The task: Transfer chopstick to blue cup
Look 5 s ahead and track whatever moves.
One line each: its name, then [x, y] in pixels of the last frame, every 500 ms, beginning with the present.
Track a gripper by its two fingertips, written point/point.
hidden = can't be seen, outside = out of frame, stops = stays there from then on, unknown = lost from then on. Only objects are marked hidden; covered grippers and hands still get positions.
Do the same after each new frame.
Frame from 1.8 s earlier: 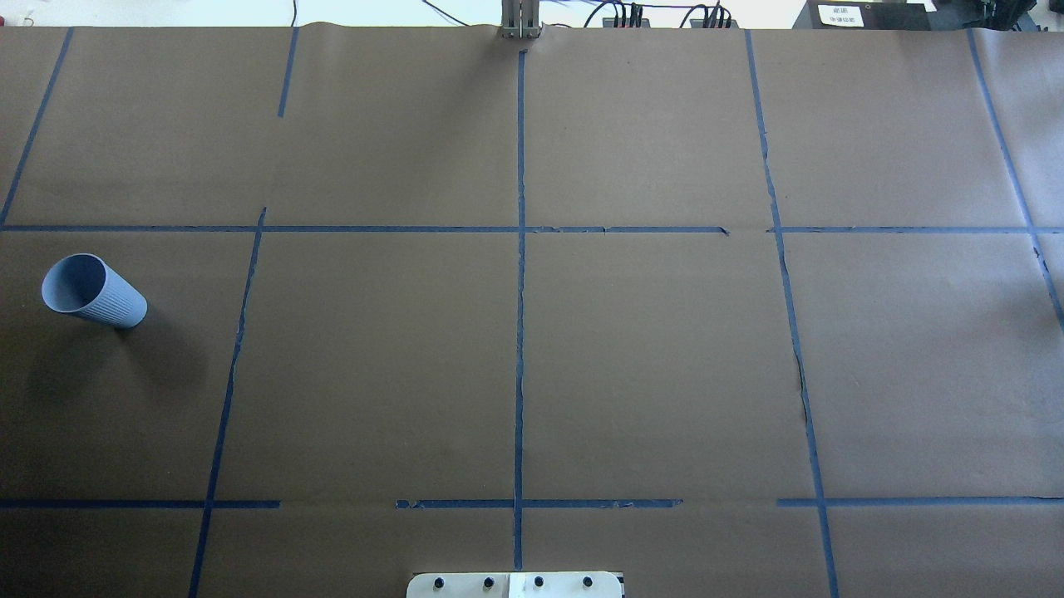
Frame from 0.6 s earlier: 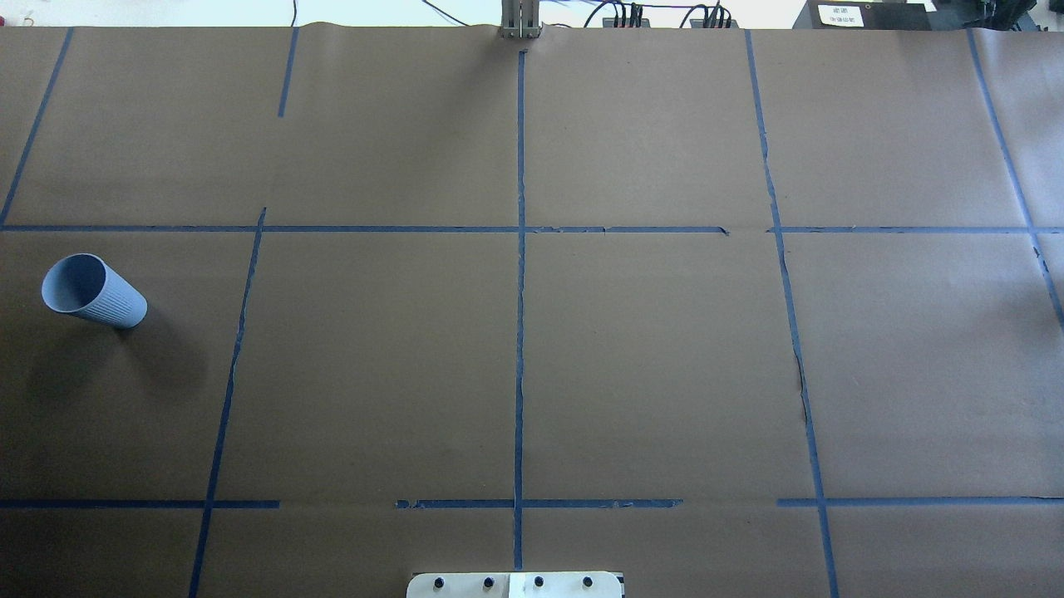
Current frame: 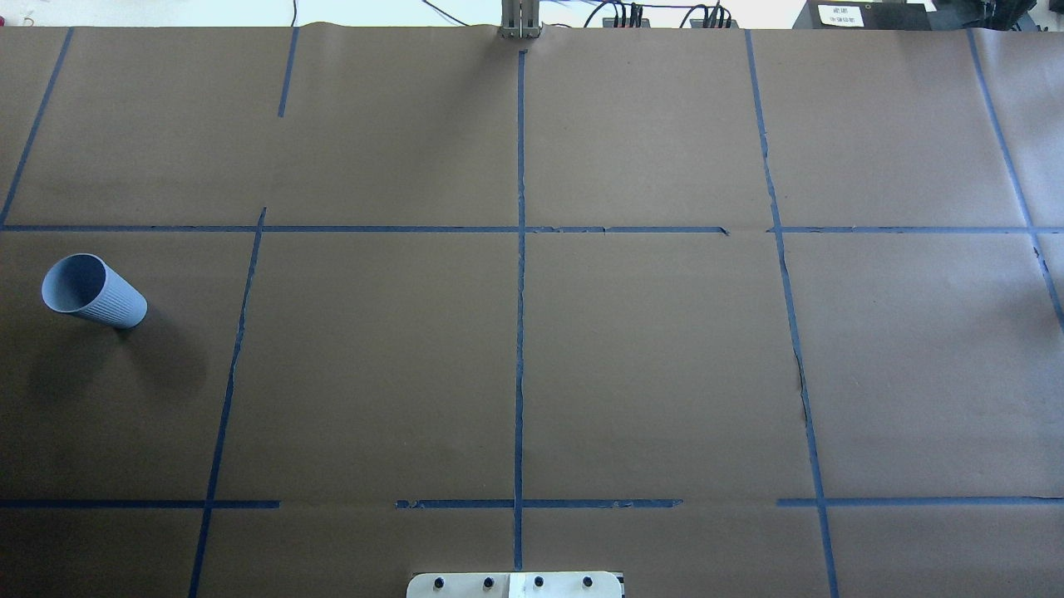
blue ribbed cup: [93, 291] [93, 291] [93, 291] [93, 291] [93, 291] [93, 291] [95, 292] [208, 294] [333, 296] [433, 300] [494, 307]
robot's left gripper: outside outside outside outside/[45, 270] [12, 273]/[75, 277] [34, 288]/[87, 292] [65, 295]/[70, 295] [84, 277]/[87, 277] [251, 279]/[254, 278] [431, 316]/[434, 315] [485, 322]/[488, 321]

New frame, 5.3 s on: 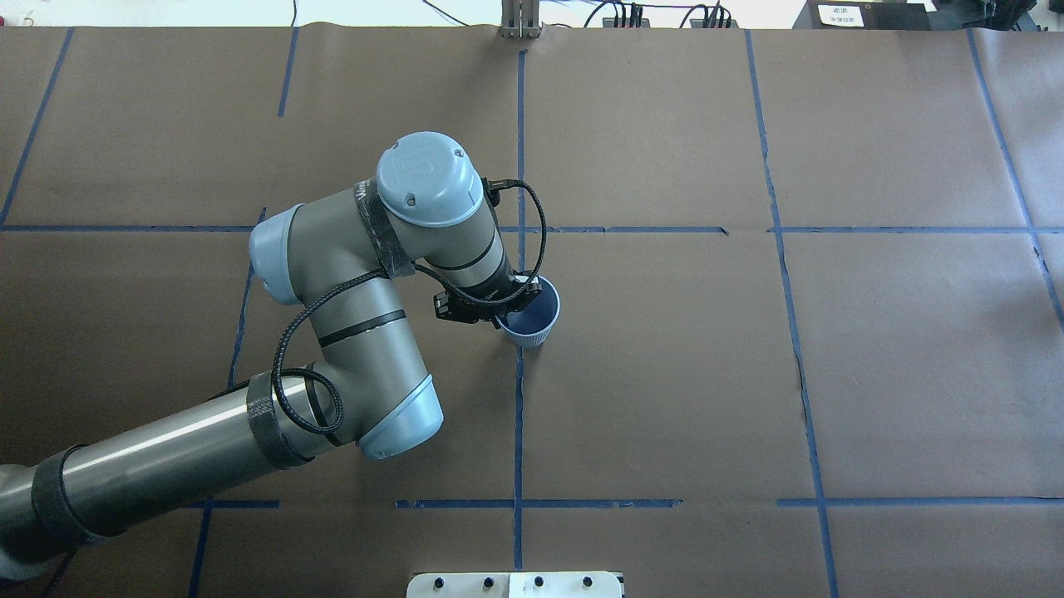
robot's left gripper: [498, 322]/[500, 321] [493, 322]/[512, 317] [466, 313]/[524, 299] [428, 275]/[494, 256] [333, 228]/[404, 210] [217, 200]/[296, 188] [168, 180]/[250, 169] [156, 178]/[239, 166] [150, 182]/[233, 170] [145, 186]/[228, 174] [142, 189]/[225, 177]

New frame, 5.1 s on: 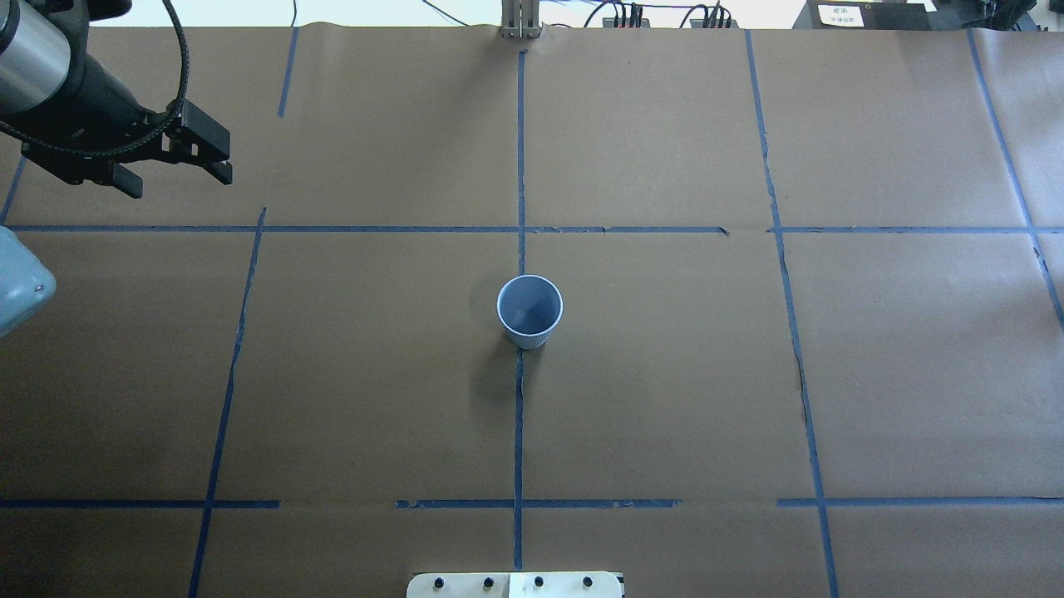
pink chopstick: hidden hidden hidden hidden hidden [1007, 86] [794, 110] [593, 201] [557, 223] [535, 251] [531, 269]
robot's left gripper: [141, 189]/[225, 177] [139, 192]/[223, 180] [138, 194]/[222, 181] [138, 194]/[222, 181] [123, 197]/[206, 193] [34, 171]/[115, 186] outside/[15, 177] outside outside stops
robot's right gripper: outside outside outside outside outside outside [750, 44]/[759, 47] [597, 147]/[606, 147] [541, 177]/[549, 177] [528, 204]/[538, 204] [491, 206]/[567, 208]

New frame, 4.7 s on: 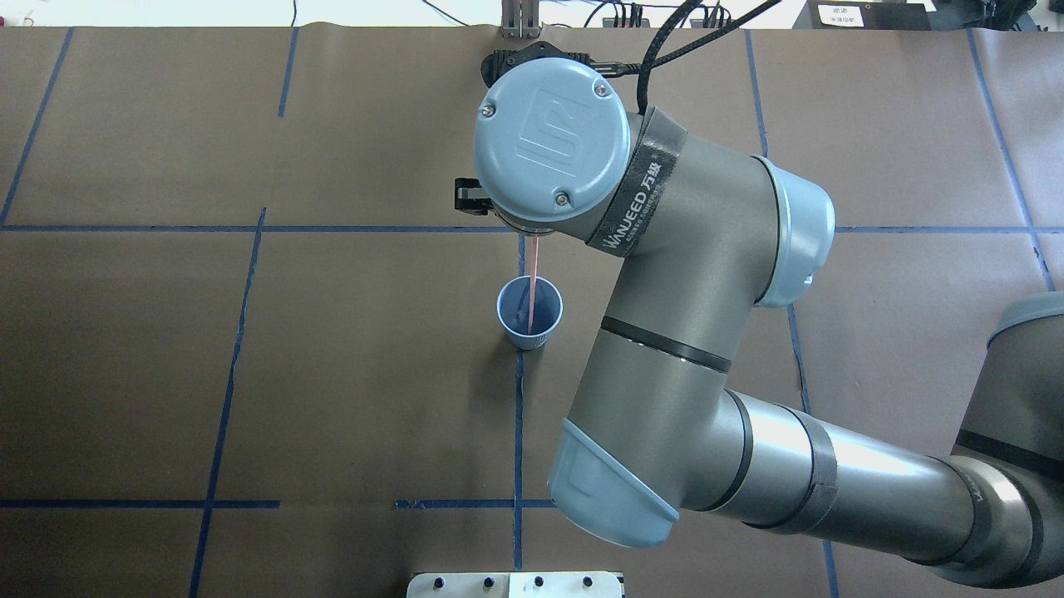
robot's right gripper: [509, 207]/[552, 208] [505, 194]/[589, 197] [683, 163]/[766, 154] [929, 159]/[1003, 137] outside outside outside outside outside outside outside

